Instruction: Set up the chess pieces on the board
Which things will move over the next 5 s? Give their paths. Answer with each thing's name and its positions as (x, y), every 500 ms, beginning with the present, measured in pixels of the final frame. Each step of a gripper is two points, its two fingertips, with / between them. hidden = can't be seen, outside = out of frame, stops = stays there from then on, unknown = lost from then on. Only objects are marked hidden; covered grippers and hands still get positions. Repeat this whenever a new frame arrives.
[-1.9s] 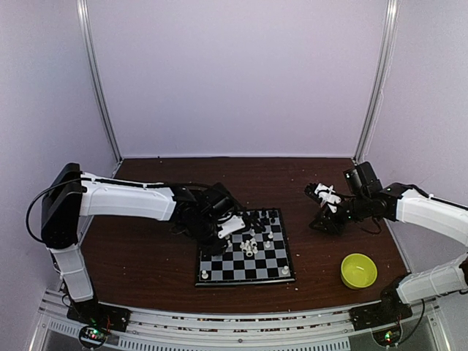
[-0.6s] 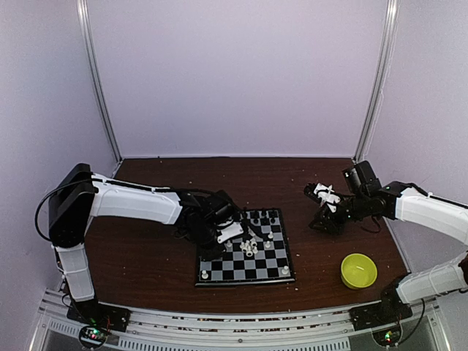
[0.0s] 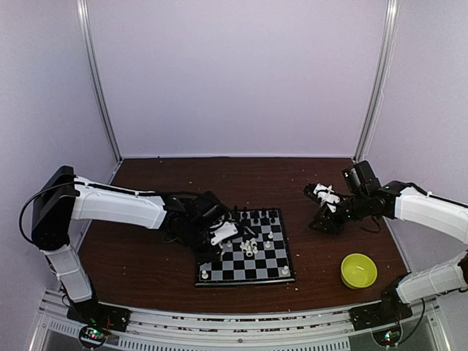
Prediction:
white bishop: hidden (244, 221) (258, 211) (259, 211) (261, 213) (273, 228) (268, 270) (264, 272) stops
left gripper: (216, 260)/(221, 256) (237, 231)/(241, 226) (254, 219)/(257, 214) (257, 218)/(258, 212) (250, 225)/(250, 216) (216, 247)/(221, 237) (203, 242)/(209, 232) (203, 241)/(210, 232) (206, 244)/(213, 234) (210, 243)/(217, 233) (212, 242)/(219, 234)
right gripper: (309, 226)/(321, 230) (290, 192)/(295, 196) (266, 199)/(270, 204) (257, 207)/(261, 211) (260, 209)/(263, 212) (274, 223)/(277, 226) (266, 267)/(271, 270) (261, 269)/(266, 272) (259, 271)/(264, 273) (258, 270)/(265, 272) (265, 261)/(274, 263)

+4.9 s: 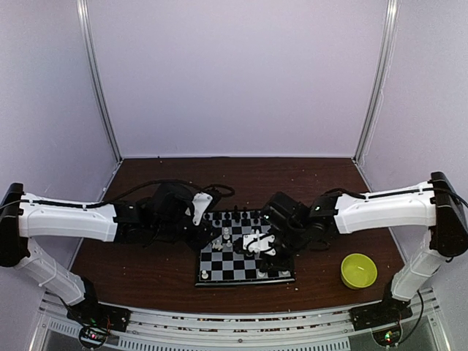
white knight: (217, 246) (217, 246) (217, 246) (217, 246) (219, 248) (219, 249) (222, 241) (234, 204) (248, 194) (255, 200) (265, 217)
left gripper: (214, 240)/(221, 231) (204, 252)/(214, 244) (203, 249)/(214, 244) (205, 249)/(216, 245) (208, 251)/(217, 247) (212, 252)/(219, 248) (218, 244)/(221, 240) (229, 211)/(232, 207) (244, 200)/(246, 196) (241, 200)/(244, 195) (230, 199)/(235, 193)
right gripper: (259, 268)/(268, 270) (289, 234)/(299, 239) (291, 227)/(302, 231) (291, 229)/(301, 233) (291, 232)/(301, 236) (292, 233)/(302, 238) (289, 224)/(299, 229) (277, 190)/(284, 195) (254, 187)/(260, 192) (252, 195)/(257, 200) (264, 212)/(268, 217)

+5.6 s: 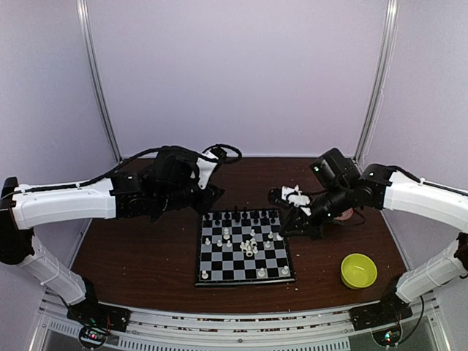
white knight: (279, 236) hidden (274, 272) stops
left gripper: (216, 197)/(224, 191) (215, 196)/(223, 189) (215, 196)/(223, 189) (216, 201)/(223, 193) (216, 205)/(224, 197) (216, 215)/(224, 207) (223, 245)/(233, 237) (239, 246)/(250, 238) (242, 246)/(253, 239) (242, 250)/(254, 242) (240, 256)/(254, 247)
right gripper: (279, 233)/(282, 236) (272, 261)/(278, 264) (271, 268)/(276, 270) (272, 267)/(278, 269) (273, 265)/(281, 267) (278, 258)/(287, 260) (298, 230)/(308, 234) stops

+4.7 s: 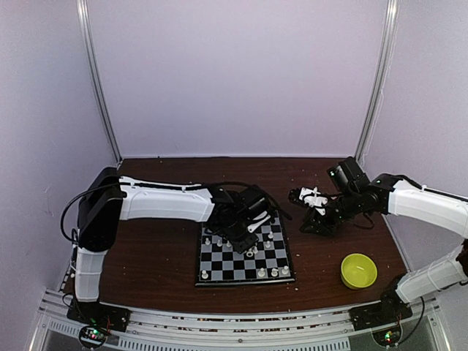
white king: (249, 249) (249, 249) (250, 250) (250, 250) (250, 251) (246, 247) (243, 233) (253, 214) (261, 203) (264, 208) (252, 236)
left gripper: (242, 253)/(255, 244) (238, 258)/(252, 249) (235, 262)/(250, 253) (236, 260)/(250, 252) (237, 258)/(249, 251) (235, 254)/(243, 248) (236, 241)/(240, 235) (248, 224)/(249, 218) (243, 216)/(247, 208) (212, 205)/(221, 195) (166, 154)/(175, 146)
right gripper: (299, 230)/(309, 233) (299, 230)/(309, 234) (299, 230)/(309, 234) (299, 231)/(309, 235) (298, 232)/(309, 235) (295, 225)/(304, 229) (282, 211)/(289, 215) (263, 207)/(270, 211) (257, 203)/(262, 207) (262, 206)/(266, 210) (249, 234)/(254, 237)

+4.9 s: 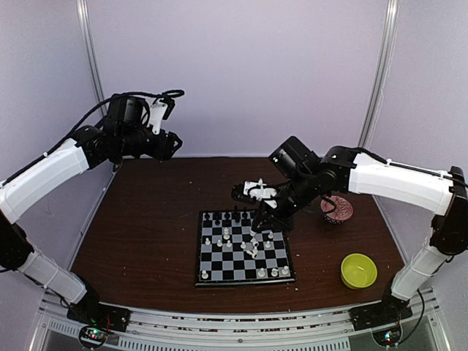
white king: (254, 230) (250, 258) hidden hidden hidden hidden (250, 271) stops
left gripper: (173, 151)/(182, 143) (155, 159)/(163, 150) (152, 159)/(161, 150) (153, 159)/(161, 150) (154, 160)/(162, 151) (169, 171)/(178, 162) (199, 198)/(210, 189) (240, 240)/(249, 230) (253, 252)/(261, 240) (257, 256)/(264, 245) (257, 259)/(263, 248)
right gripper: (252, 227)/(256, 230) (246, 257)/(252, 259) (246, 270)/(252, 272) (246, 272)/(253, 273) (246, 272)/(254, 273) (268, 249)/(277, 251) (295, 222)/(304, 226) (308, 212)/(316, 217) stops

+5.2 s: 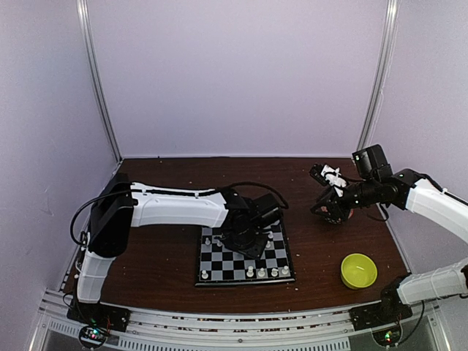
left gripper: (257, 260)/(263, 249) (250, 263)/(256, 254) (246, 264)/(253, 256) (244, 264)/(252, 256) (243, 262)/(251, 254) (241, 260)/(251, 251) (241, 257)/(250, 248) (242, 256)/(250, 247) (242, 255)/(250, 246) (239, 256)/(247, 247) (238, 257)/(246, 248)
right gripper: (310, 210)/(318, 215) (309, 212)/(318, 216) (309, 212)/(317, 217) (309, 214)/(317, 218) (309, 214)/(317, 219) (309, 214)/(317, 219) (309, 215)/(317, 220) (309, 216)/(317, 221) stops

